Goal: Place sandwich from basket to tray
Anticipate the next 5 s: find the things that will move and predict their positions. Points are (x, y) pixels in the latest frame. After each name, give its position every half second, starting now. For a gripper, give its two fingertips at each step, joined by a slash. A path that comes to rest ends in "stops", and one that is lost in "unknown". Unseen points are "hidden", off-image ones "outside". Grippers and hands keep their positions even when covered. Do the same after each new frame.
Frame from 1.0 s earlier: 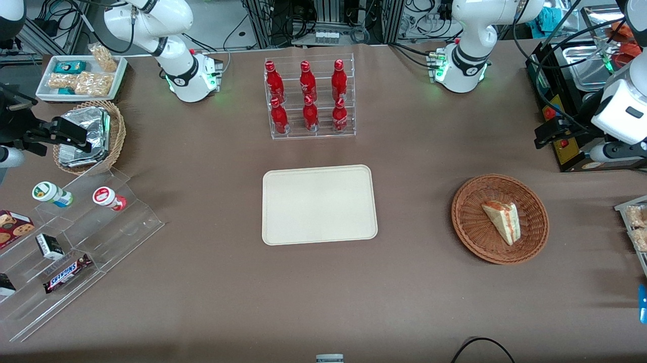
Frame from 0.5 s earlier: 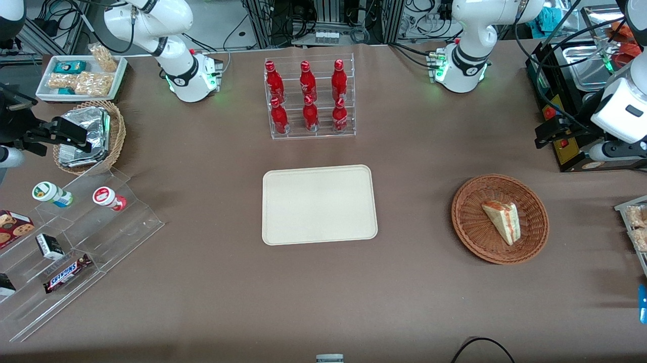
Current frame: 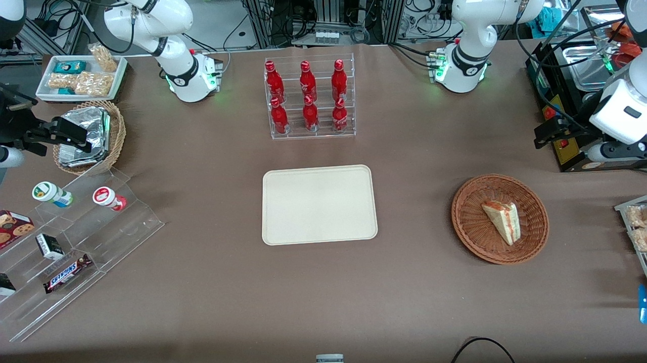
triangular sandwich: (503, 221) (503, 221) (503, 221) (503, 221) (503, 221) (500, 216) (448, 214) (377, 209) (320, 202) (314, 203) (313, 203)
gripper: (537, 145)/(578, 142) (519, 162)/(556, 159) (504, 193)/(536, 190) (504, 210)/(530, 200) (495, 221)/(514, 210) (499, 211)/(504, 209) (451, 203)/(456, 203) (369, 199)/(373, 198) (314, 190)/(318, 190) (308, 193)/(313, 192) (298, 190)/(323, 186)

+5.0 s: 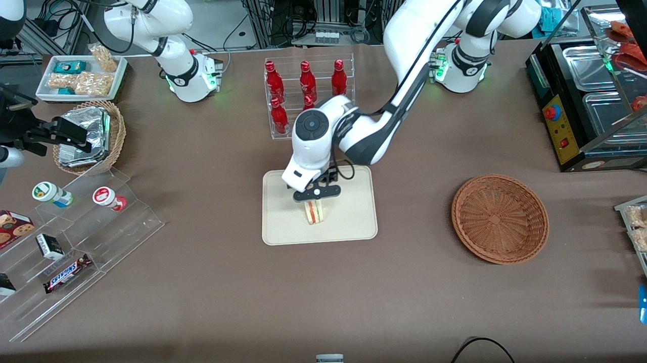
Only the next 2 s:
gripper: (299, 190)/(325, 185) (354, 190)/(384, 183) (415, 184)/(447, 181) (475, 162)/(511, 162) (530, 147)/(571, 149)

